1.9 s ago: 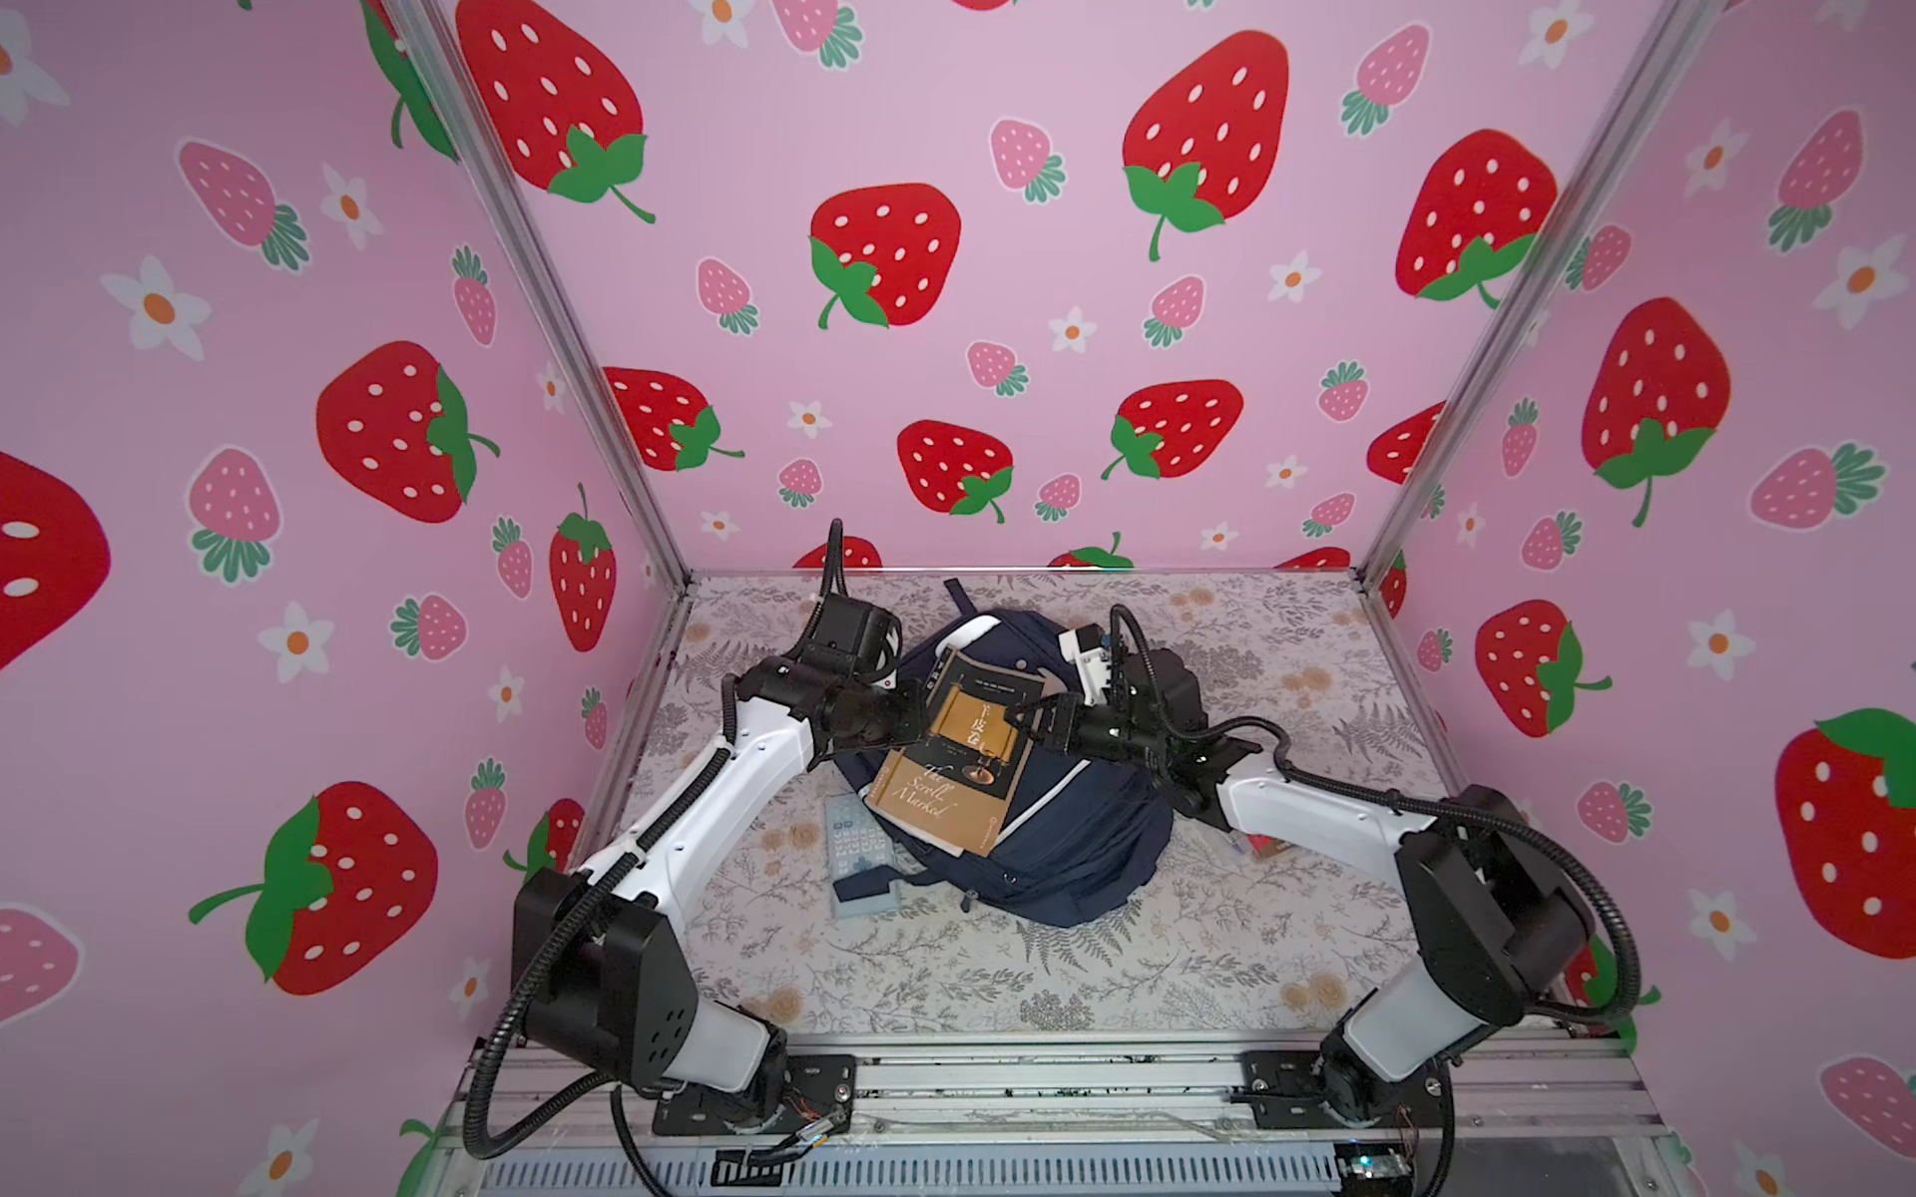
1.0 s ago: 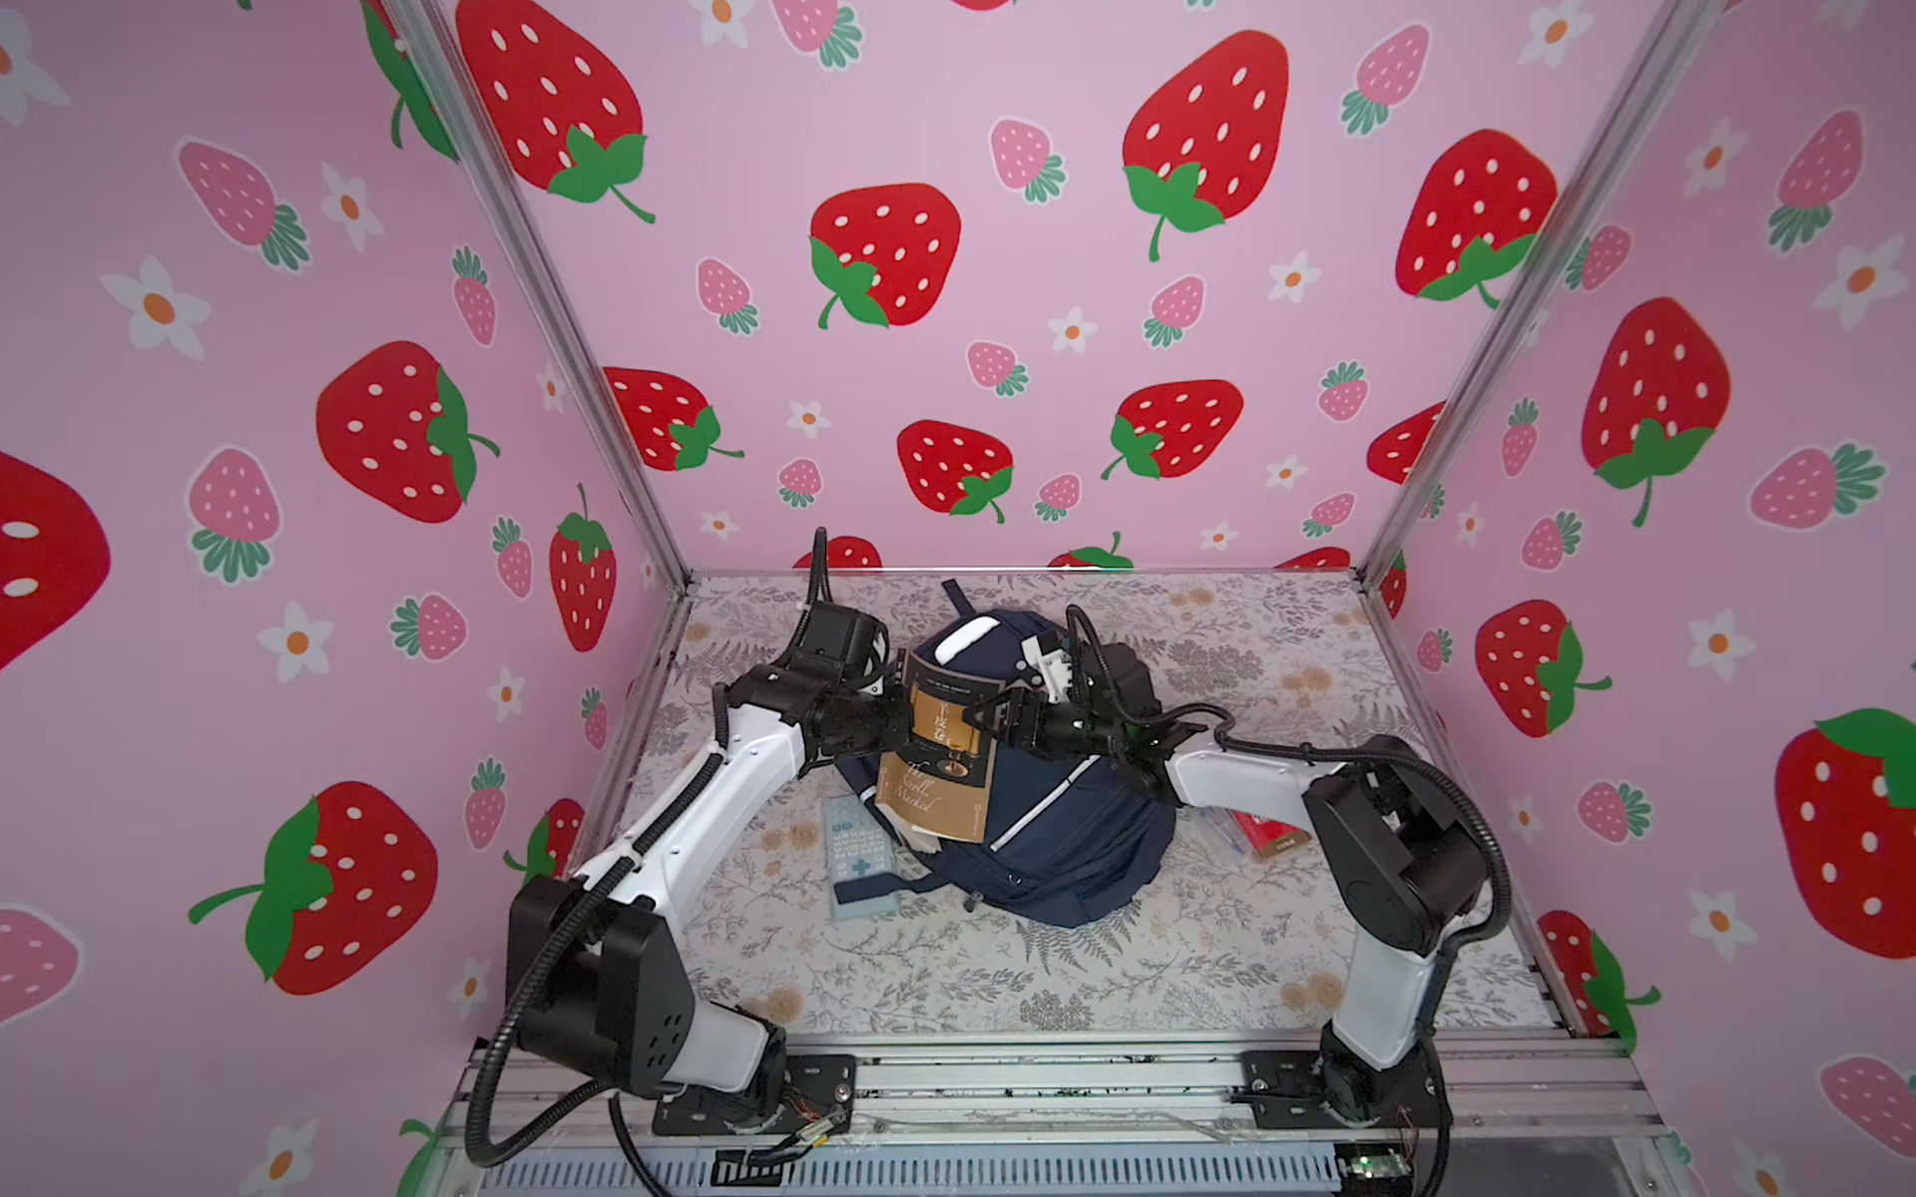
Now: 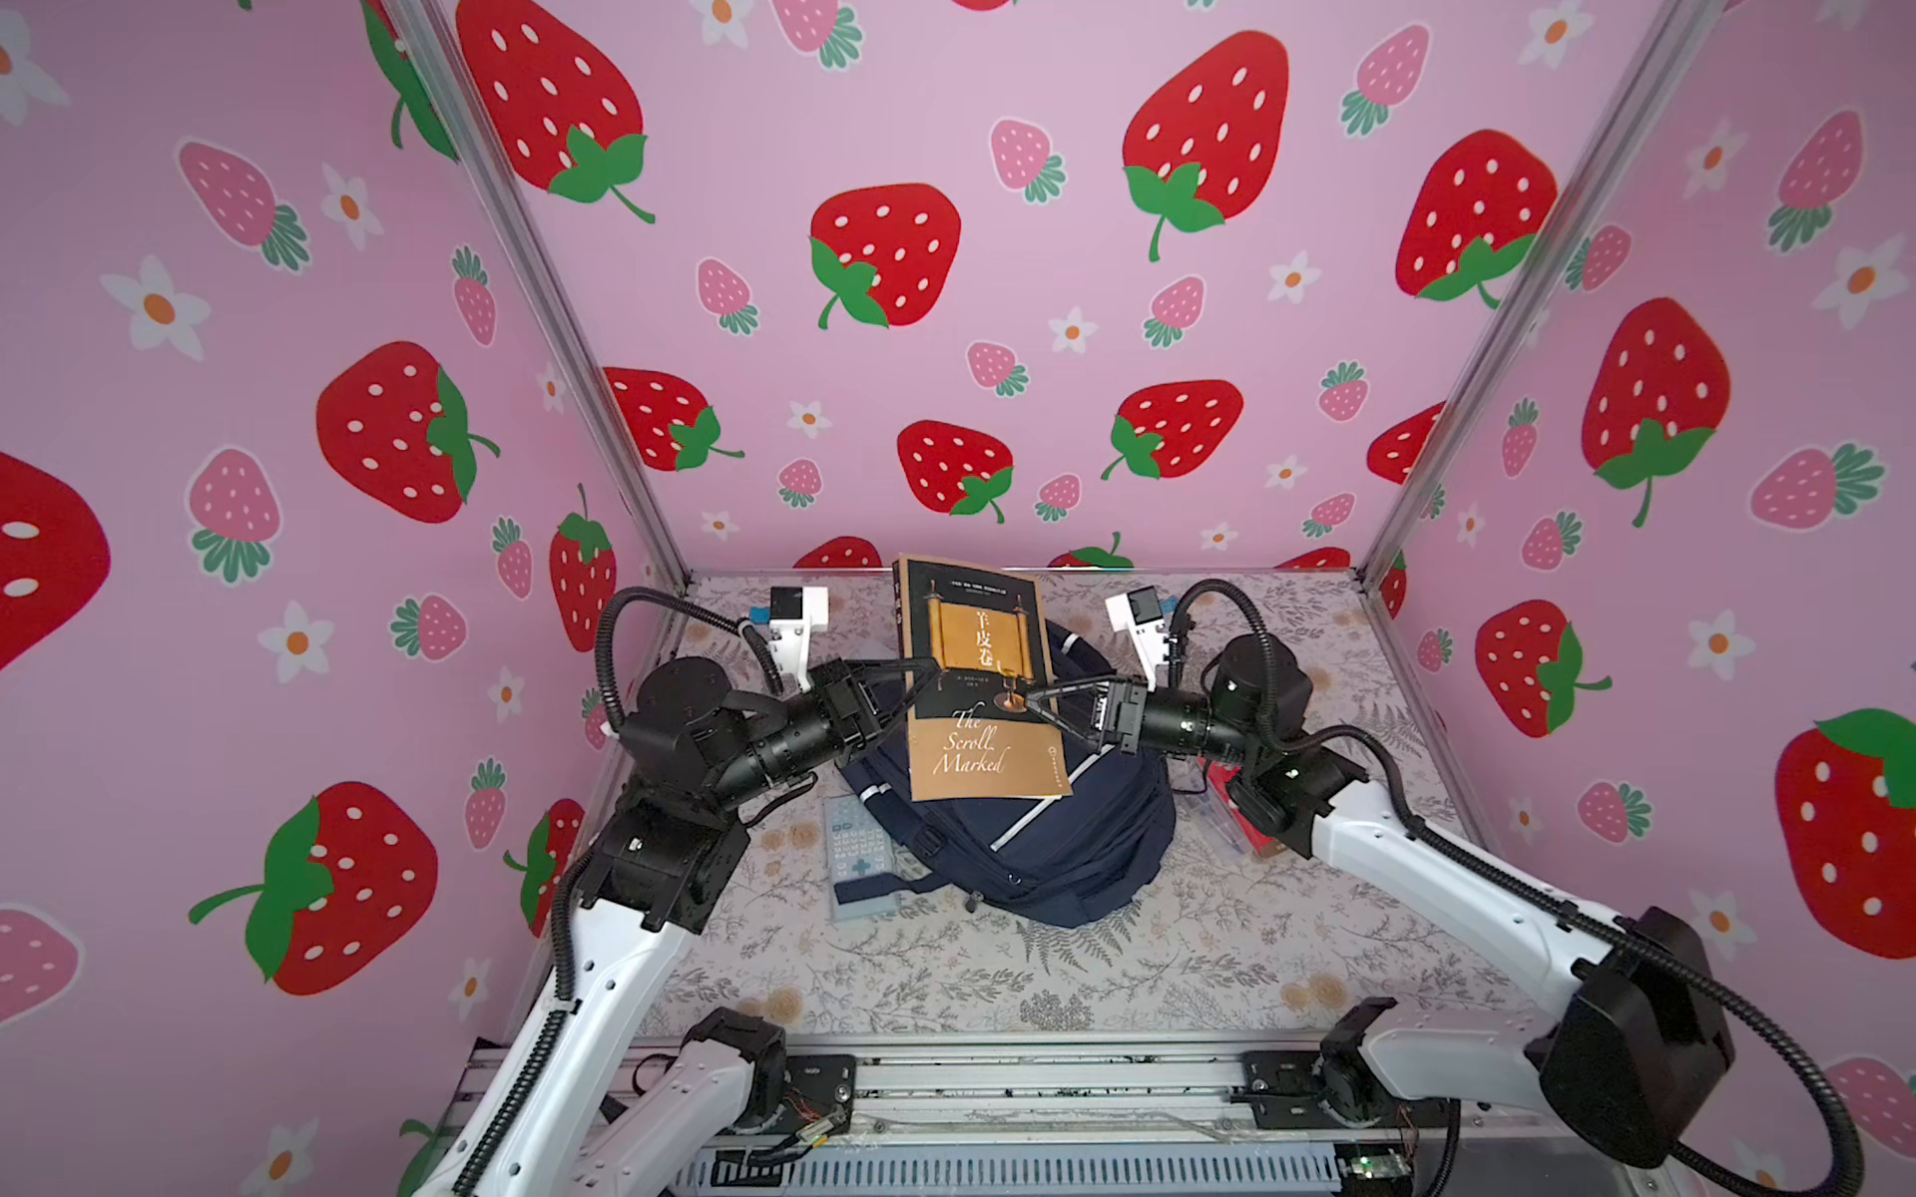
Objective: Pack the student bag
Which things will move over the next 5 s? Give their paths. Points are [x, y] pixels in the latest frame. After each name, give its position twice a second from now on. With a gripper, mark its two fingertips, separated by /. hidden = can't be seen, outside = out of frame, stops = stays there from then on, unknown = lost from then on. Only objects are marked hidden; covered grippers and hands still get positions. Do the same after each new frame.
tan and black book: [979, 679] [1002, 663] [1027, 657] [1028, 681] [1034, 678] [1175, 688] [1255, 711] [1263, 731] [1213, 743] [1139, 793] [1110, 801]
robot's left gripper: [932, 668]/[935, 664] [945, 645]/[945, 643] [964, 643]/[965, 640] [964, 668]/[968, 667] [956, 686]/[969, 689] [985, 705]/[1036, 725] [1062, 782]/[1105, 826] [1073, 818]/[1079, 825] [1040, 732]/[1042, 733] stops
robot's right gripper: [1027, 698]/[1037, 697] [1031, 716]/[1013, 703] [1073, 726]/[1044, 700] [1063, 721]/[1055, 710] [1057, 715]/[1056, 712] [1172, 694]/[1180, 698] [1283, 744]/[1292, 749] [1274, 751]/[1283, 756] [1219, 750]/[1227, 754] [1147, 802]/[1152, 806] [1107, 816]/[1111, 820]

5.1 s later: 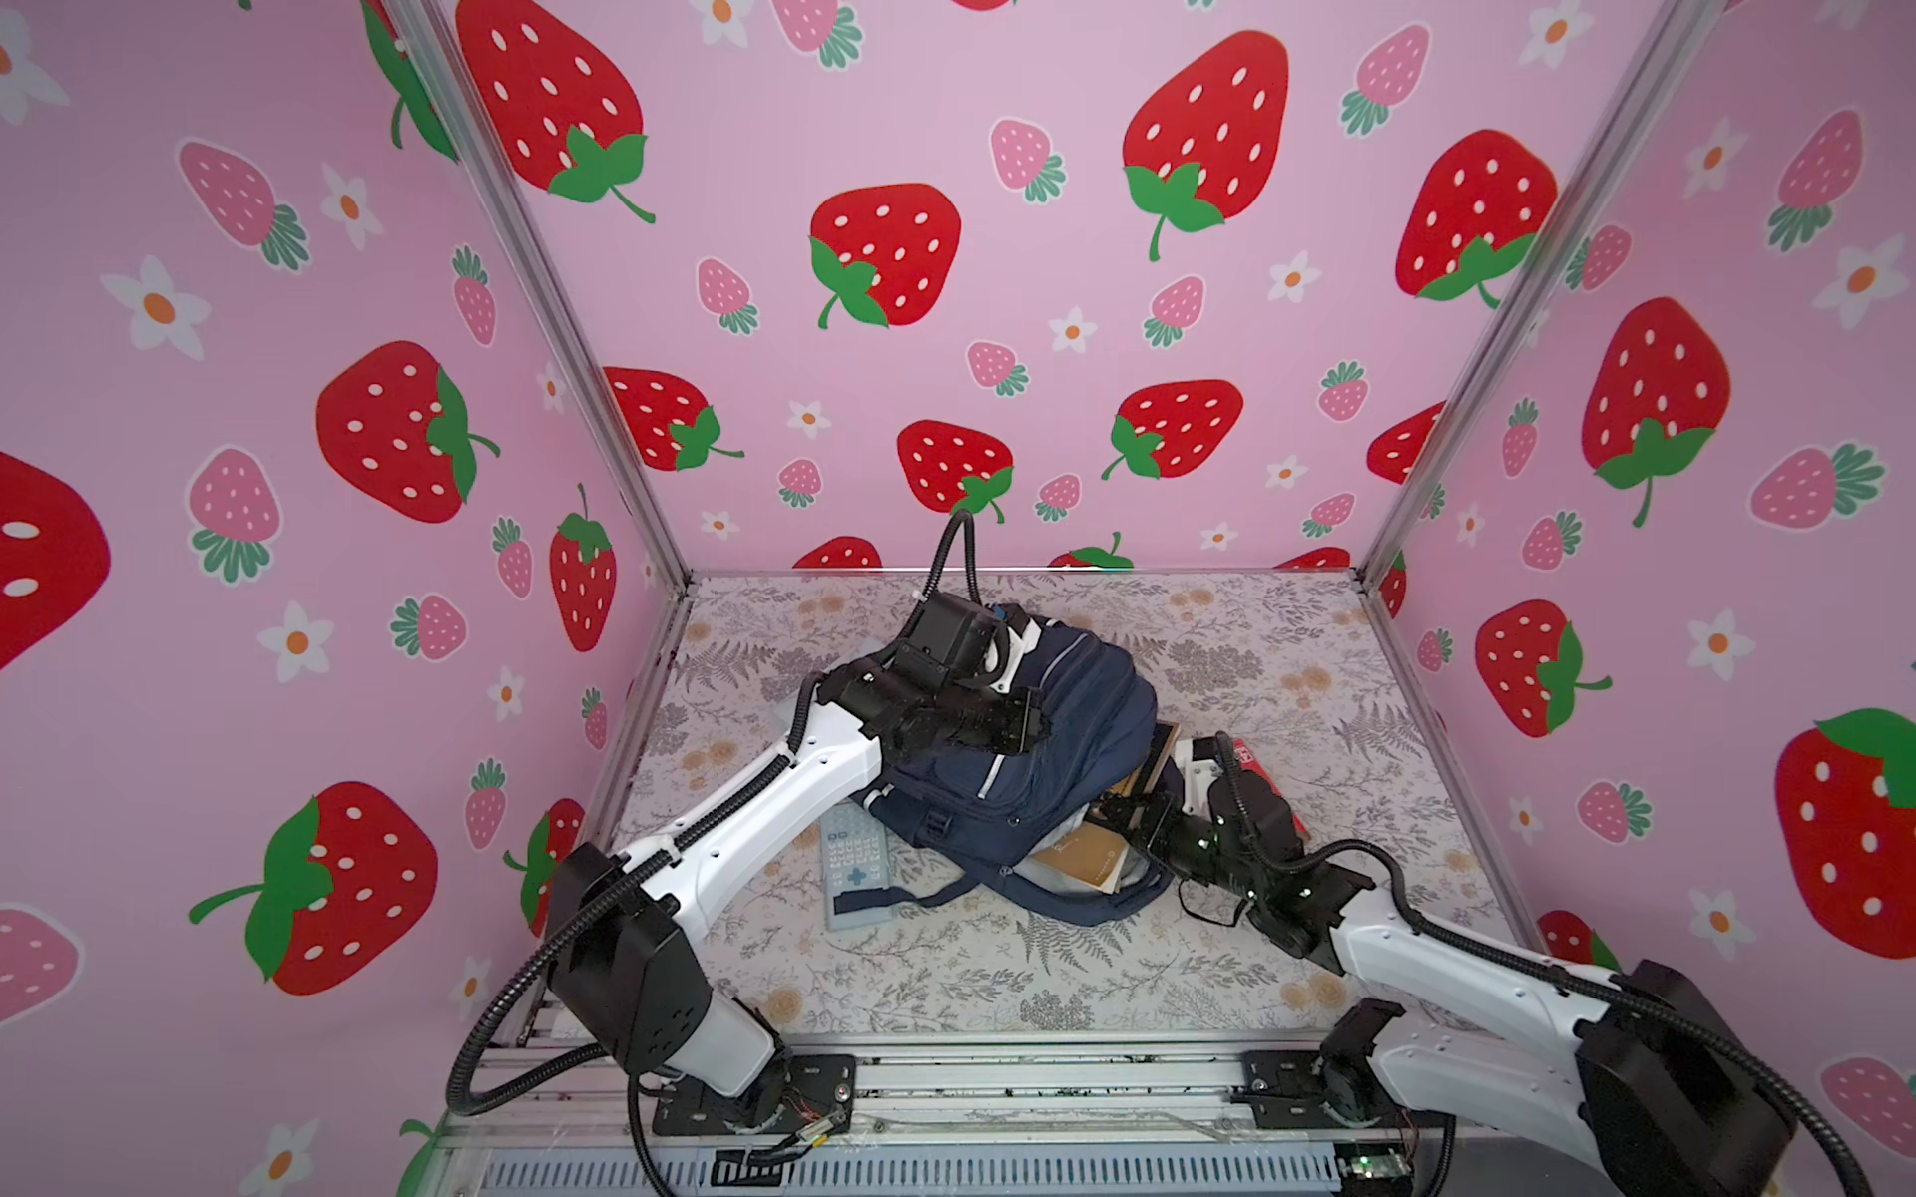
navy blue backpack: [1021, 766] [1024, 769] [1033, 778] [1065, 803] [1029, 770] [1015, 739] [1019, 733] [1023, 733] stops
robot's left gripper: [1049, 726]/[1051, 726] [1058, 733]/[1060, 733] [1023, 734]/[1059, 735] [971, 873]/[1012, 867] [1001, 862]/[1045, 849] [1023, 812]/[1030, 809] [1005, 777]/[1005, 777] [982, 784]/[1005, 765] [955, 835]/[982, 812] [964, 838]/[977, 823] [986, 808]/[987, 807]
robot's right gripper: [1103, 807]/[1107, 812] [1072, 770]/[1081, 780] [1124, 790]/[1154, 810] [1168, 834]/[1184, 842] [1100, 767]/[1104, 769] [1109, 764]/[1137, 776] [1139, 785]/[1170, 793] [1138, 768]/[1172, 770] [1089, 801]/[1120, 802] [1029, 850]/[1053, 851] [987, 840]/[1009, 842]

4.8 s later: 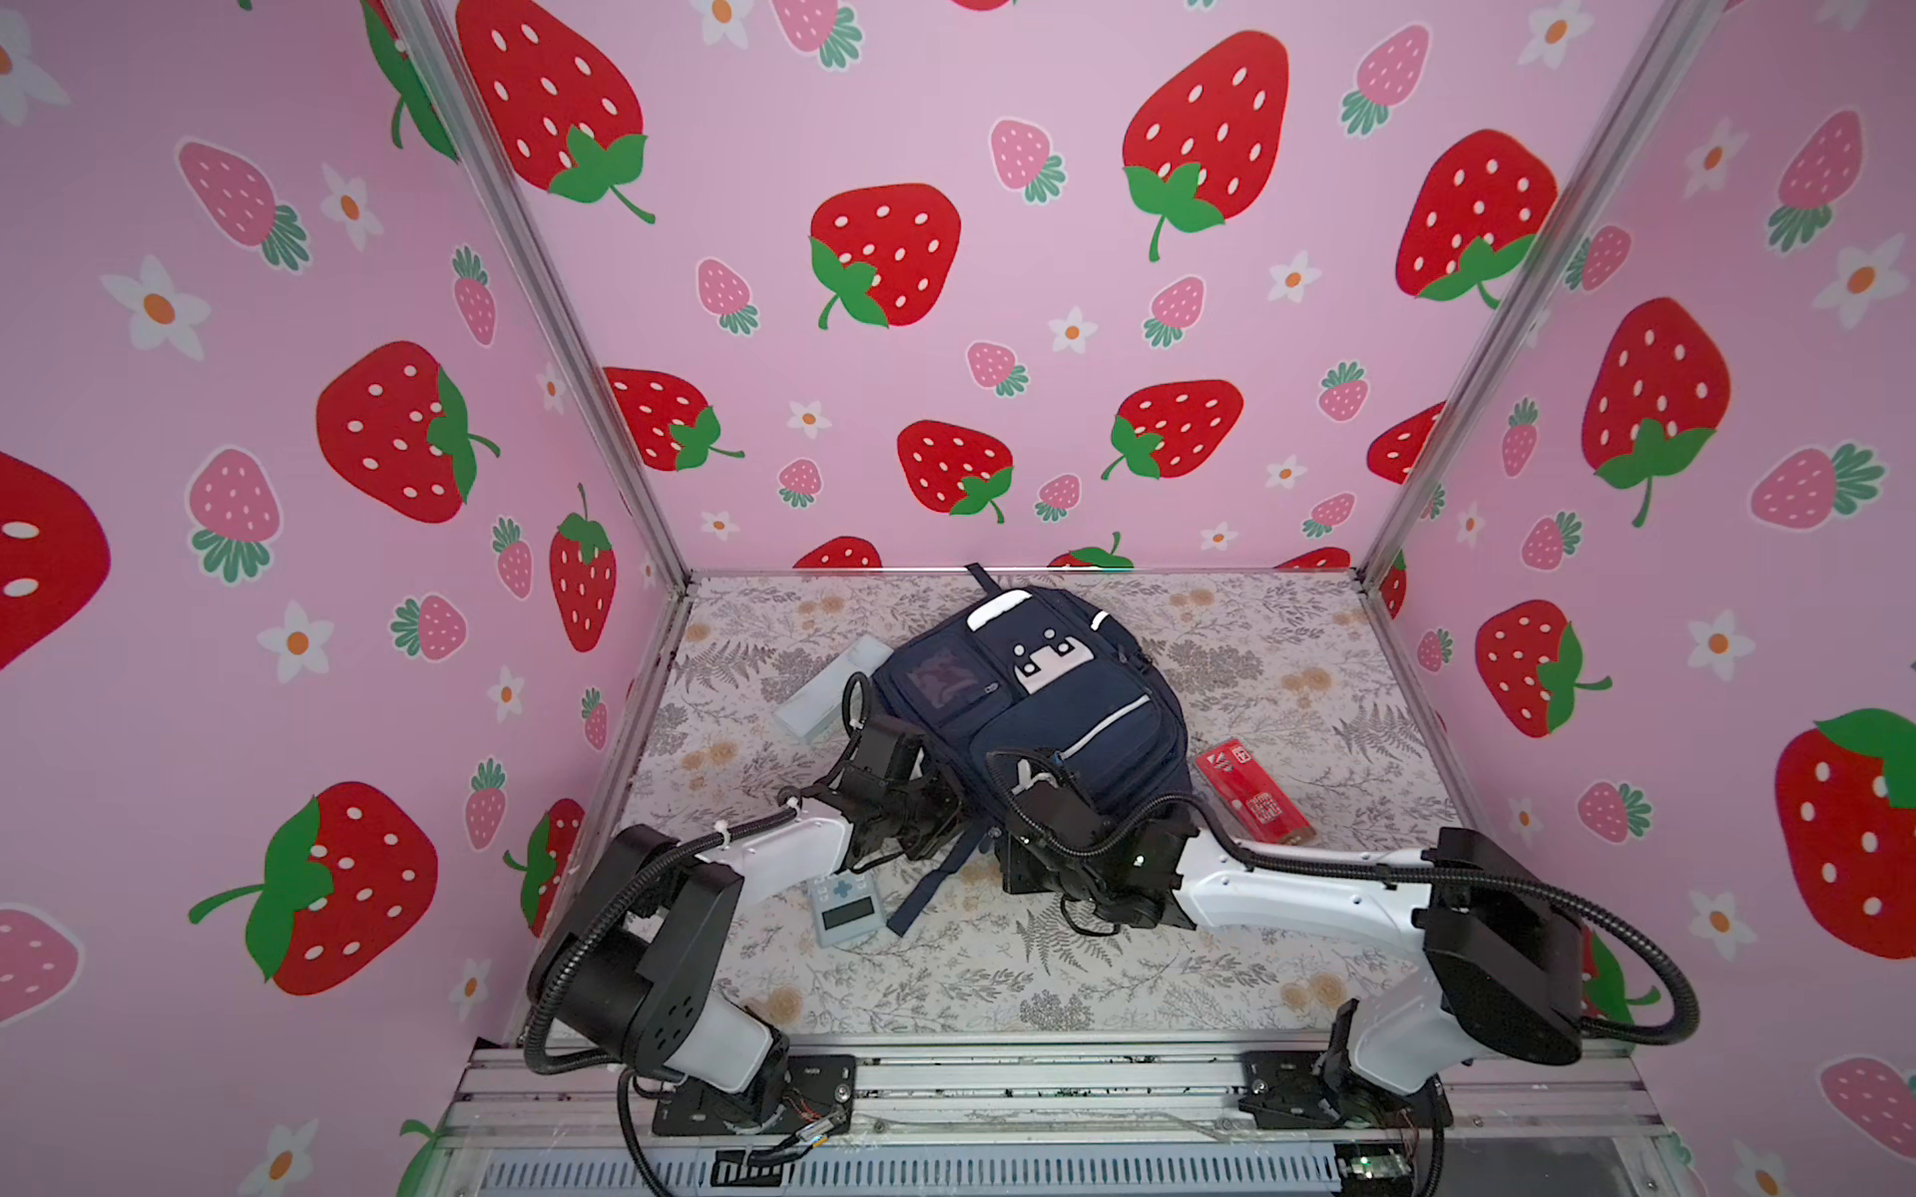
robot's left gripper: [977, 811]/[978, 810] [999, 794]/[1000, 793] [1013, 786]/[1014, 785] [1017, 785]/[1018, 783] [1008, 792]/[1009, 791] [967, 799]/[968, 798] [945, 796]/[964, 781] [948, 838]/[969, 818] [971, 848]/[994, 830] [981, 858]/[1007, 838] [999, 867]/[1031, 843]
robot's right gripper: [997, 848]/[1014, 849] [986, 829]/[1013, 833] [1013, 811]/[1033, 817] [1030, 813]/[1038, 815] [1068, 833]/[1075, 836] [1159, 857]/[1162, 858] [1099, 857]/[1133, 856] [1043, 860]/[1077, 848] [1053, 868]/[1075, 861] [1058, 866]/[1061, 865] [1057, 869]/[1059, 868]

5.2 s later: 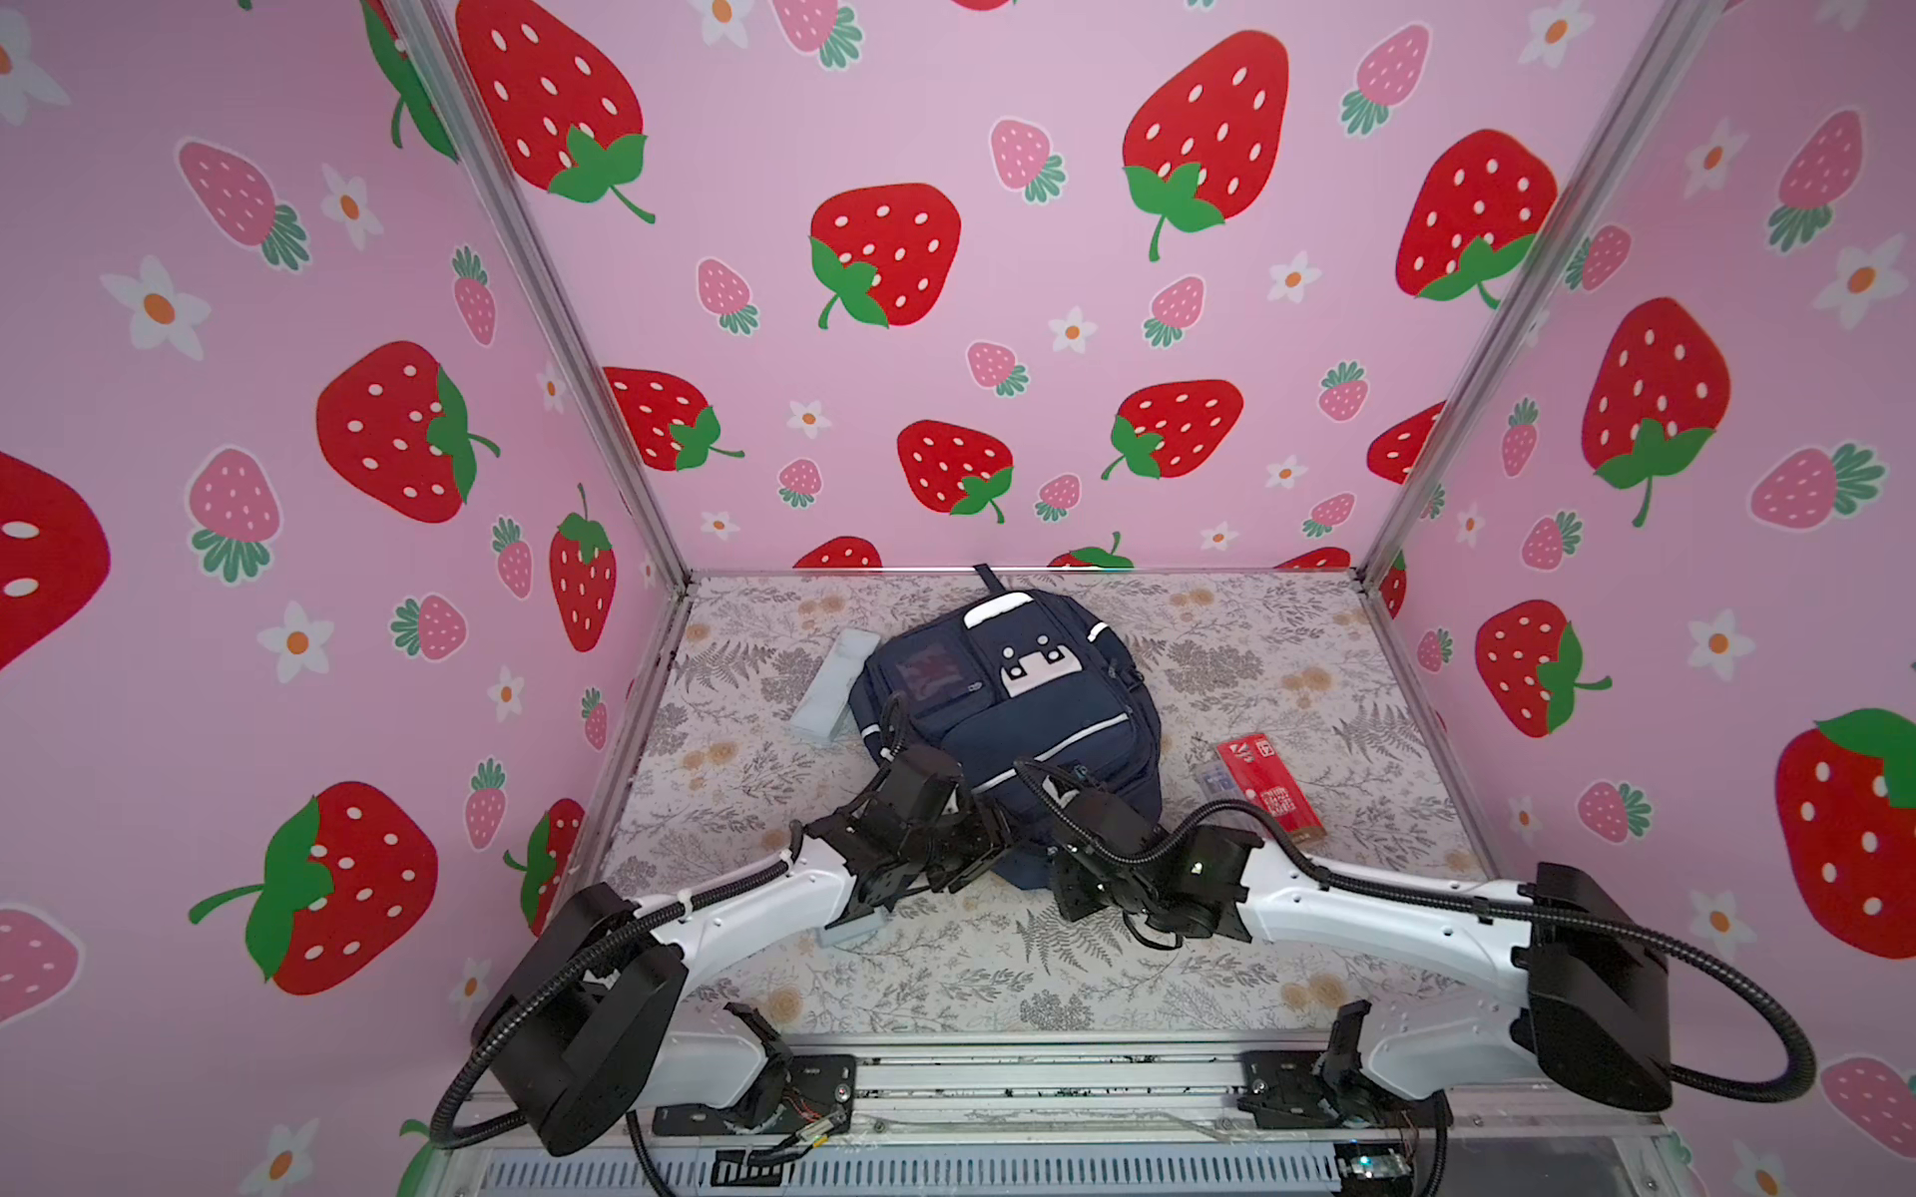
robot's left gripper: [997, 854]/[1029, 830] [999, 838]/[1000, 837] [934, 815]/[935, 814] [946, 852]/[994, 820] [973, 865]/[1032, 834] [975, 808]/[1034, 831] [985, 820]/[1031, 867] [1027, 826]/[1028, 828] [1016, 835]/[1018, 837] [1015, 839]/[1048, 864] [957, 745]/[1024, 794]
robot's right gripper: [1053, 869]/[1056, 868] [1064, 861]/[1067, 860] [1127, 818]/[1130, 818] [1081, 849]/[1084, 848] [1070, 848]/[1073, 847] [1072, 835]/[1075, 835] [1075, 831]/[1077, 831] [1091, 818]/[1093, 818] [1134, 796]/[1137, 796] [1130, 779]/[1155, 779] [1135, 750]/[1164, 753]

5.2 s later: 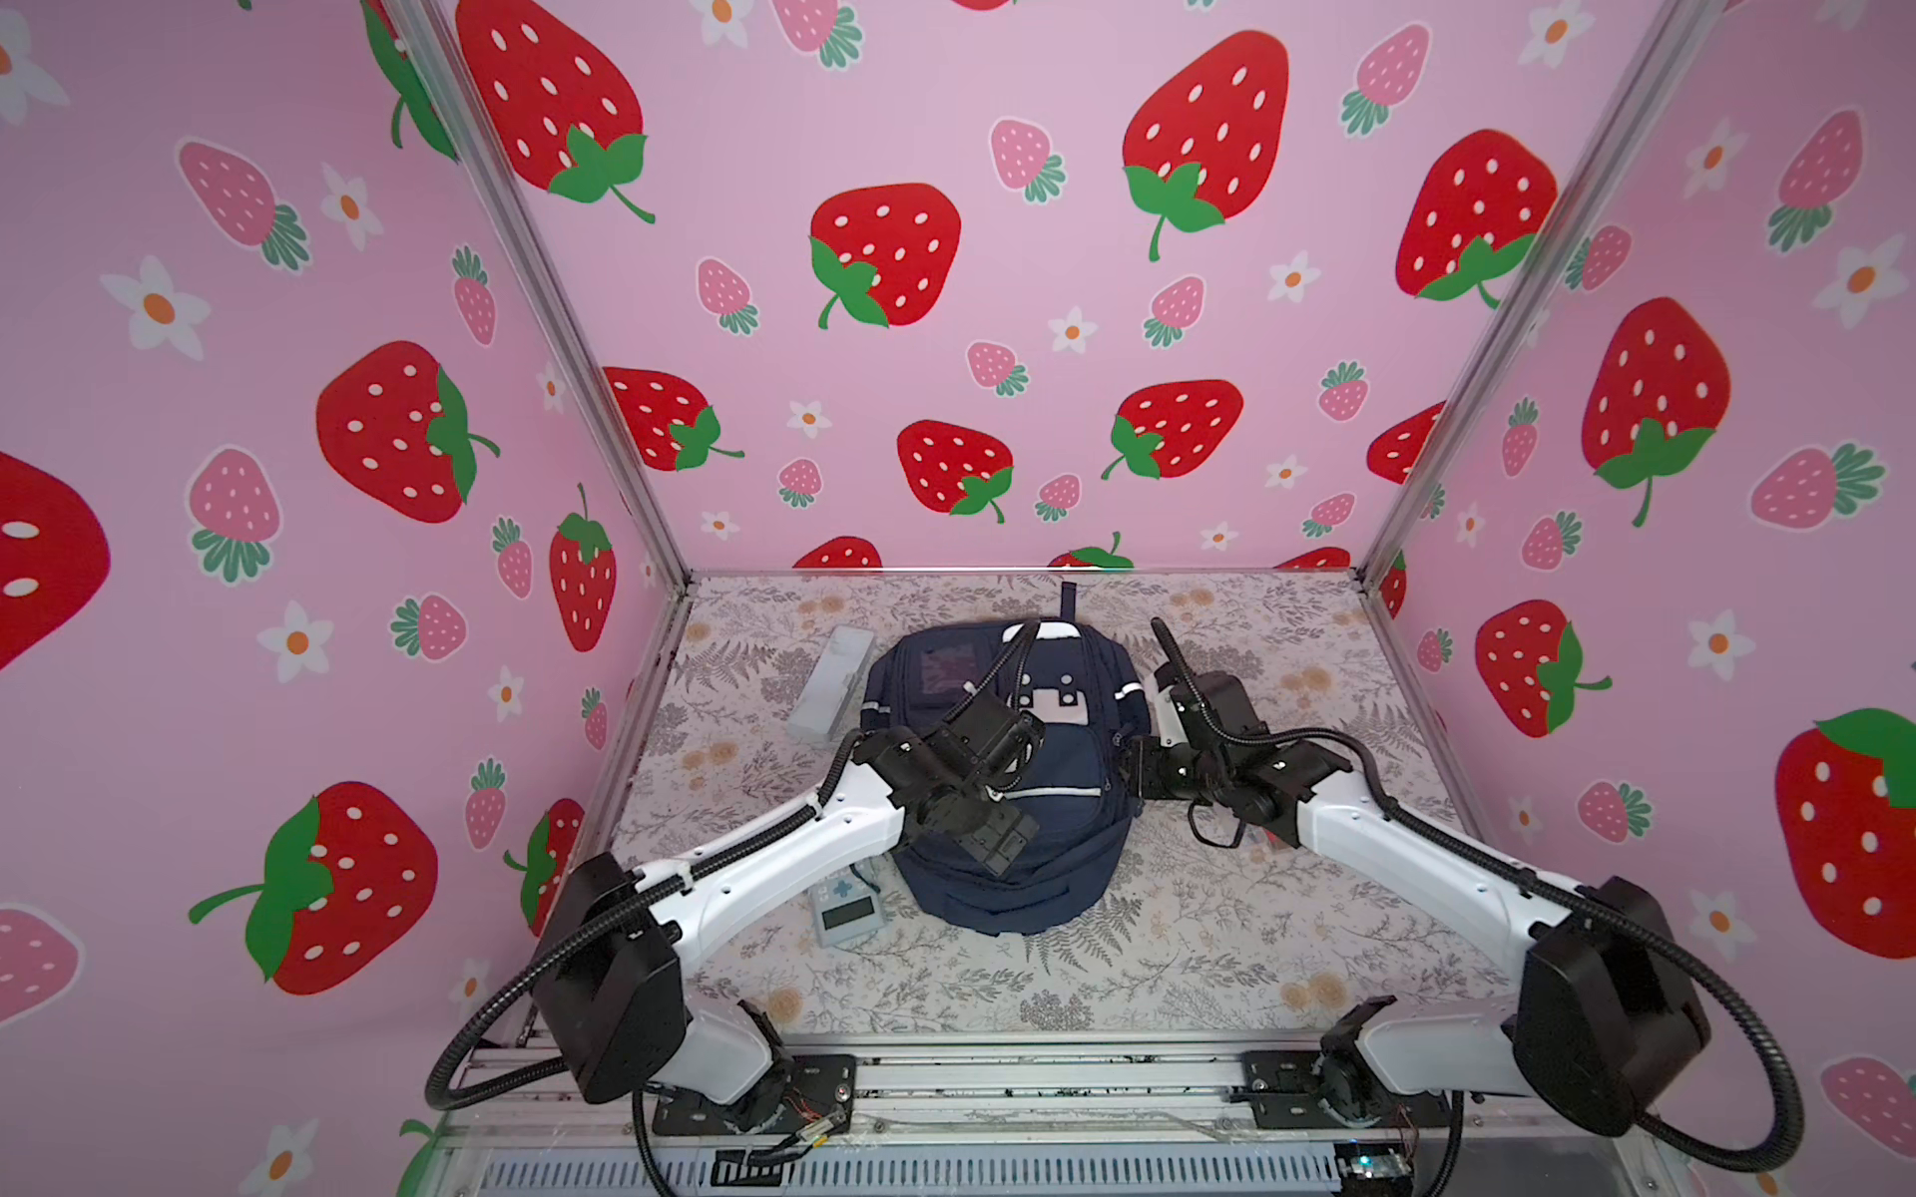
robot's left gripper: [958, 787]/[1015, 838] [992, 810]/[1033, 862] [1013, 808]/[1013, 809] stops
robot's right gripper: [1114, 762]/[1137, 765] [1136, 739]/[1156, 746] [1119, 715]/[1133, 722] [1110, 716]/[1130, 727] [1109, 727]/[1121, 733] [1108, 739]/[1112, 741] [1108, 753]/[1118, 757] [1110, 762]/[1114, 764] [1123, 756]/[1125, 757] [1132, 805]/[1138, 809] [1120, 783]/[1139, 785]

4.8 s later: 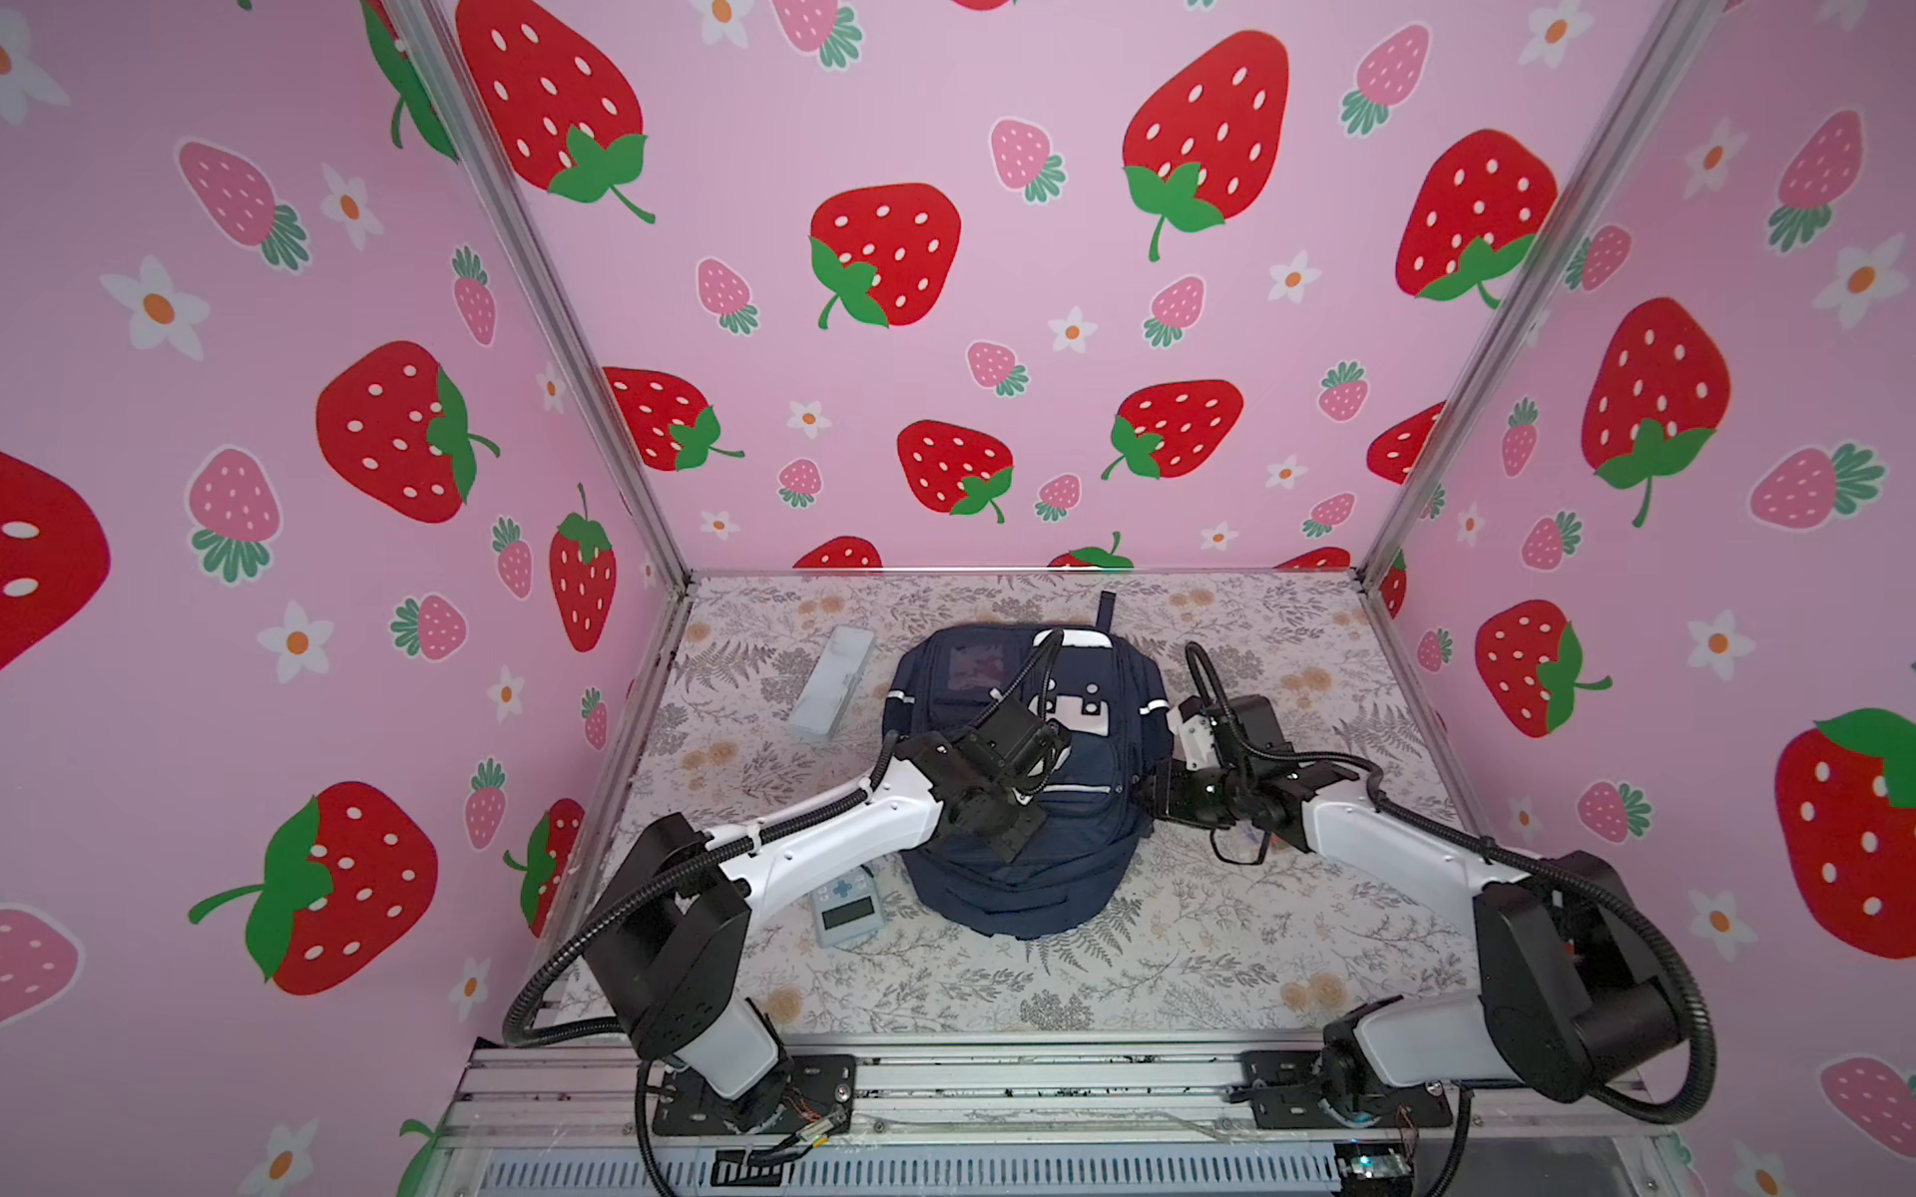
navy blue backpack: [1021, 778] [1012, 772] [1012, 772] [1023, 774] [1027, 771] [1030, 768] [1035, 756] [1036, 756] [1052, 755] [1063, 754] [1067, 748]
robot's left gripper: [1016, 816]/[1017, 818] [1016, 816]/[1018, 817] [1015, 814]/[1017, 815] [1015, 784]/[1017, 784] [997, 790]/[1025, 801] [975, 772]/[1018, 803] [1002, 782]/[1004, 783] [1008, 767]/[1010, 768] [959, 722]/[1008, 738] [982, 777]/[1022, 813] [1014, 775]/[1015, 776]
robot's right gripper: [1127, 795]/[1147, 802] [1119, 791]/[1134, 790] [1136, 784]/[1138, 783] [1121, 807]/[1123, 807] [1092, 845]/[1094, 845] [1116, 823]/[1118, 823] [1117, 817]/[1119, 817] [1019, 824]/[1021, 824] [1080, 813]/[1082, 813] [1108, 812]/[1110, 812] [1114, 812]/[1116, 811]

